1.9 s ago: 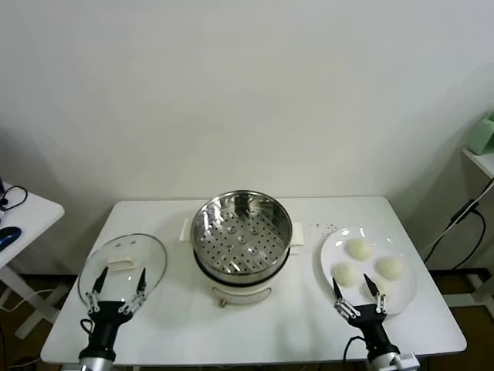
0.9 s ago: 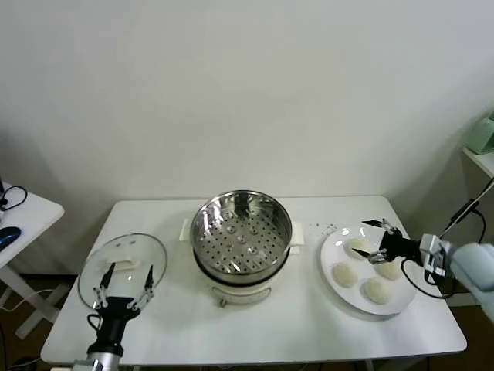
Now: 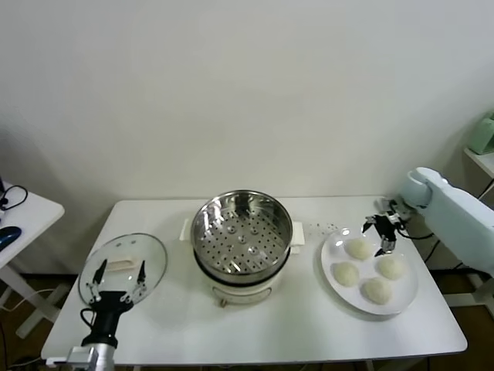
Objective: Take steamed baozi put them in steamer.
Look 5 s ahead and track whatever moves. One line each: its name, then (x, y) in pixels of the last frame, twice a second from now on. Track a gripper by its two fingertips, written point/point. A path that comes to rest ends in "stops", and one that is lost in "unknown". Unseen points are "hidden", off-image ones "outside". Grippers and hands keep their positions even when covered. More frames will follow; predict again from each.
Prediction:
white baozi: (359, 248) (359, 248) (359, 248) (358, 248) (358, 245) (349, 223) (317, 198) (268, 197) (247, 208) (246, 218) (247, 220)
robot's left gripper: (104, 264)/(140, 264) (104, 265)/(140, 265) (102, 268)/(138, 267) (102, 269)/(138, 268) (102, 270)/(138, 269) (99, 272)/(135, 271) (100, 273)/(137, 273) stops
robot's right gripper: (361, 234)/(373, 259) (356, 236)/(367, 260) (355, 238)/(366, 261) (354, 240)/(365, 263) (353, 240)/(362, 259) (345, 218)/(357, 237) (303, 175)/(322, 190) (247, 187)/(271, 195) (235, 211)/(259, 215) (235, 220)/(258, 223) (235, 219)/(262, 222)

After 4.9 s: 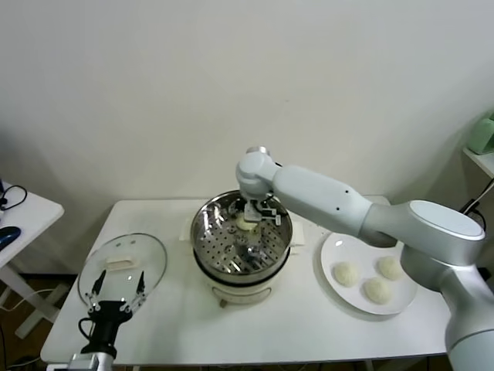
white baozi: (346, 274) (346, 274) (346, 274) (346, 274) (346, 274) (346, 274) (346, 274) (344, 272) (319, 235) (294, 199) (252, 184)
robot's left gripper: (103, 273)/(140, 274) (104, 272)/(141, 273) (109, 268)/(145, 268) (107, 268)/(144, 268) (107, 271)/(143, 271) (105, 271)/(141, 271) (106, 269)/(142, 269) (106, 270)/(142, 270) (105, 269)/(142, 269) (110, 265)/(147, 266) (111, 264)/(148, 265)
robot's right gripper: (234, 220)/(262, 223) (244, 203)/(272, 210) (304, 188)/(324, 213) (352, 225)/(365, 253) (353, 256)/(364, 283) (340, 260)/(349, 286) (339, 262)/(348, 288) (338, 265)/(345, 285) (340, 243)/(345, 263) (310, 184)/(313, 204) (245, 180)/(248, 200)

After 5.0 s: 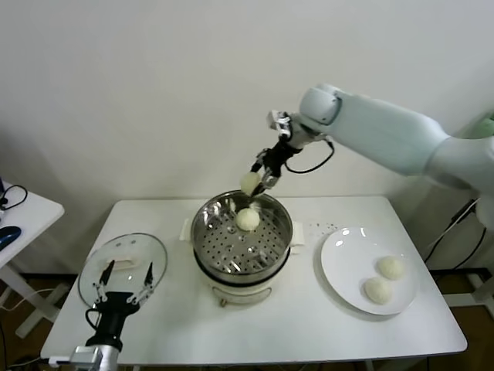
white baozi: (252, 184) (222, 220) (221, 232) (220, 240) stops
robot's right gripper: (245, 180)/(248, 200) (219, 215)/(223, 234) (217, 231)/(221, 250) (215, 233)/(221, 255) (219, 225)/(227, 249) (265, 194)/(278, 219) (336, 215)/(352, 242) (370, 254)/(386, 282) (372, 273)/(388, 300) (367, 279)/(384, 306) (369, 282)/(382, 305)

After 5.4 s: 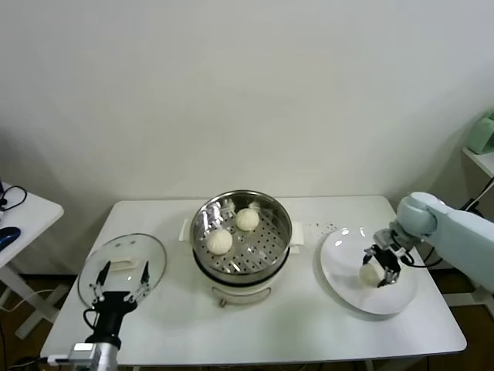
white baozi: (372, 274) (340, 206) (288, 213) (247, 236) (246, 258) stops
robot's right gripper: (362, 267)/(376, 288) (327, 202)/(347, 219) (263, 198)/(289, 203) (232, 244)/(259, 242) (232, 265)/(258, 261) (236, 269)/(263, 263) (232, 263)/(264, 257) (249, 222)/(281, 228) (328, 206)/(346, 233) (393, 235)/(408, 264) (399, 249)/(412, 276)

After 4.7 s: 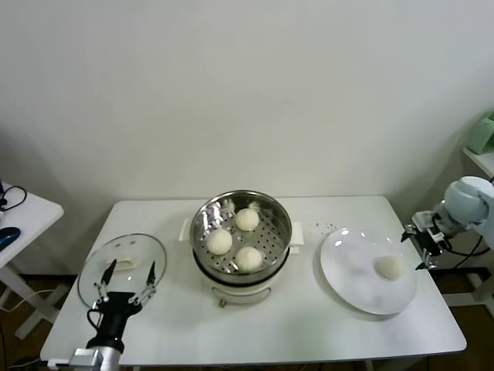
white baozi: (391, 267) (391, 267) (390, 267) (387, 261) (375, 235) (339, 212) (292, 198) (268, 215) (268, 225) (269, 235) (269, 238)
robot's right gripper: (401, 243)/(414, 271) (394, 251)/(406, 278) (385, 256)/(395, 282) (384, 260)/(391, 279) (377, 240)/(382, 259) (338, 195)/(341, 213) (289, 194)/(292, 212) (263, 213)/(266, 230) (266, 226)/(269, 243) (267, 230)/(271, 248) (265, 223)/(270, 247)

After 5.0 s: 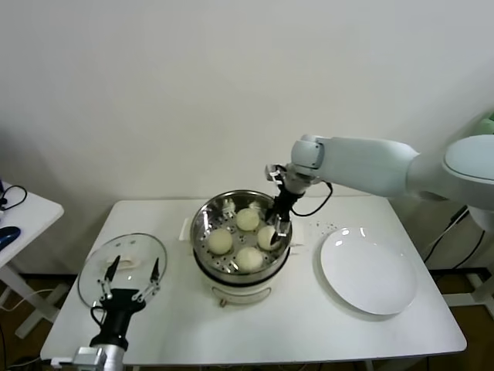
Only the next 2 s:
robot's right gripper: (265, 223)/(270, 247) (268, 205)/(271, 231) (287, 190)/(283, 217) (306, 177)/(291, 201) (336, 188)/(310, 202)

